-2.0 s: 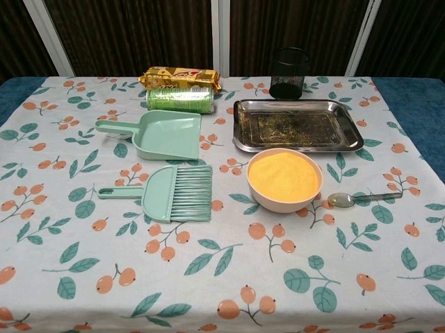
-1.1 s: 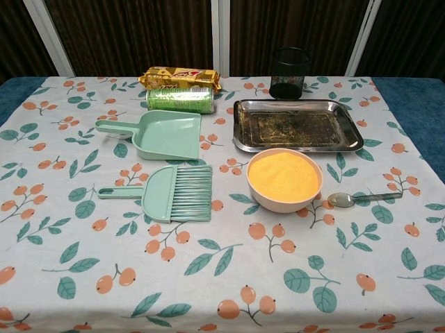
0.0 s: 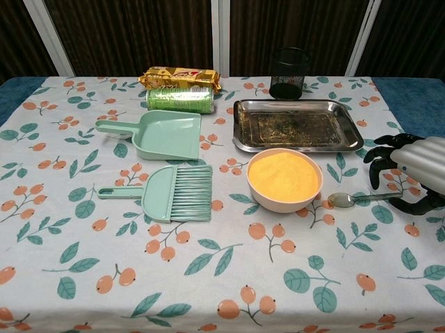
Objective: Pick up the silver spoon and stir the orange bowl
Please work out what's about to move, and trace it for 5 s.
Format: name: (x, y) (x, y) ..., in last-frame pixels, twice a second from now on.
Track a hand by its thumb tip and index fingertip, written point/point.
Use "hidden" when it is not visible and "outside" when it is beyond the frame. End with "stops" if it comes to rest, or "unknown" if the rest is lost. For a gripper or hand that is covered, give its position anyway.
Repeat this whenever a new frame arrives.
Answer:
silver spoon: (362, 199) (362, 199) (362, 199) (367, 193) (350, 147) (315, 146) (298, 154) (282, 166) (286, 151) (293, 161) (287, 163)
right robot hand: (389, 200)/(375, 188) (384, 202)/(372, 191) (380, 203)/(372, 194) (382, 184)/(375, 181) (364, 131)/(355, 130) (325, 121)/(316, 119) (306, 130)/(296, 127) (290, 143)/(280, 139) (305, 131)/(294, 126) (305, 140)/(293, 137) (301, 145)/(291, 139)

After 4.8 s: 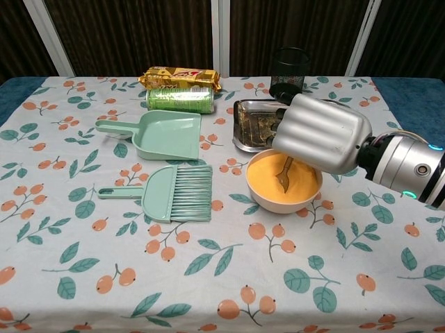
silver spoon: (286, 168) (287, 155) (287, 152) (286, 161) (285, 147) (279, 152) (285, 148) (288, 144) (284, 141) (283, 139) (289, 124)
right robot hand: (298, 150)/(287, 145) (306, 137)/(296, 131) (308, 133)/(297, 127) (296, 140)/(285, 138) (292, 128)/(280, 127) (284, 133)/(272, 133) (291, 130)/(279, 129) (295, 125)/(283, 124) (291, 121)/(280, 120) (289, 121)/(278, 119) (301, 107)/(291, 104)

